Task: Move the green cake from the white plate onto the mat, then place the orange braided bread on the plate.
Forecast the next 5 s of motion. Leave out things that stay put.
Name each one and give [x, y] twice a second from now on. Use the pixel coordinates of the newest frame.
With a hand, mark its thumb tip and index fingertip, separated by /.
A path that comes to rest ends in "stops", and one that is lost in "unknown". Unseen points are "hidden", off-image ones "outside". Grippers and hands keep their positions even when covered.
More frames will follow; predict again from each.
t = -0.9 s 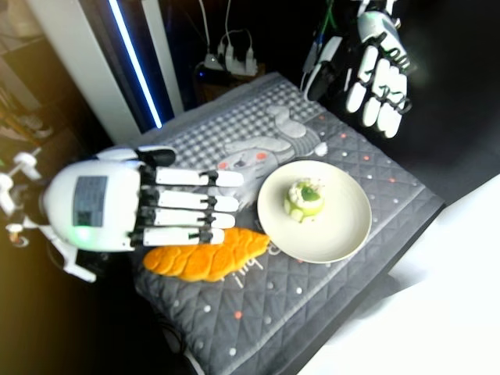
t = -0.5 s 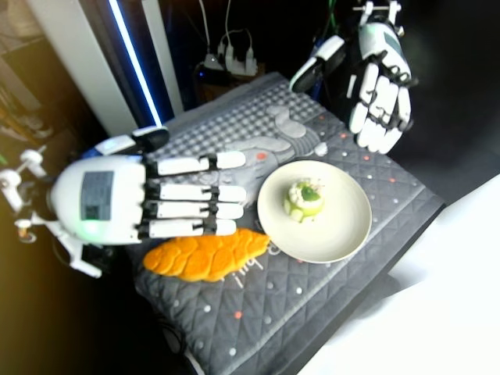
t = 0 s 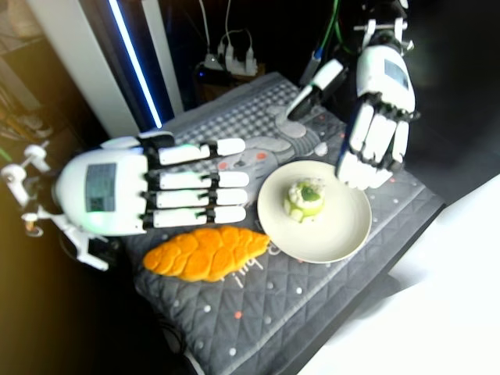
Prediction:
green cake: [304, 201] [304, 201] [304, 201] [304, 201] [310, 188] [290, 147] [266, 133] [250, 146] [246, 150] stops
white plate: [314, 212] [314, 212] [314, 212] [314, 212] [312, 206] [312, 205] [312, 203] [321, 199] stops
left robot hand: [173, 140]/[245, 145] [176, 136]/[246, 144] [178, 135]/[247, 142] [178, 134]/[247, 141] [178, 132]/[246, 142] [177, 128]/[246, 139] [175, 125]/[245, 139] [175, 124]/[246, 140] [174, 146]/[245, 168] [172, 175]/[243, 203] [177, 200]/[243, 247]
right robot hand: [290, 118]/[342, 178] [280, 144]/[322, 209] [272, 159]/[313, 226] [278, 169]/[308, 228] [302, 166]/[320, 211] [290, 129]/[293, 166] [267, 118]/[261, 152] [253, 120]/[245, 162] [256, 93]/[272, 132] [263, 60]/[308, 92] [259, 41]/[308, 65]

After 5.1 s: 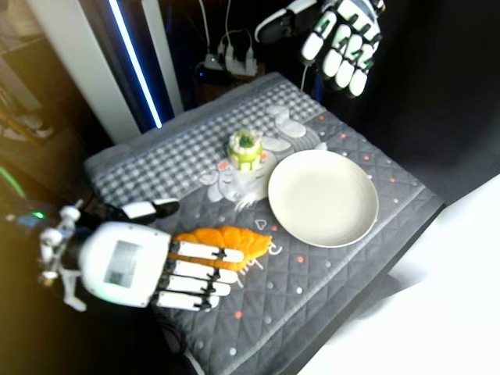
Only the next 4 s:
orange braided bread: [206, 254] [212, 255] [203, 252] [222, 221] [252, 187] hidden hidden [322, 223] [318, 218]
left robot hand: [178, 205]/[243, 256] [190, 226]/[248, 267] [189, 235]/[235, 266] [209, 213]/[253, 227] [262, 165]/[298, 180] [301, 165]/[341, 170] [322, 164]/[362, 169] [345, 127]/[395, 117] [313, 101]/[359, 92]
right robot hand: [257, 38]/[306, 61] [260, 39]/[310, 63] [263, 41]/[315, 65] [262, 49]/[313, 79] [266, 63]/[295, 77] [265, 65]/[279, 56] [248, 17]/[267, 45] [249, 31]/[266, 53] [248, 49]/[264, 55]

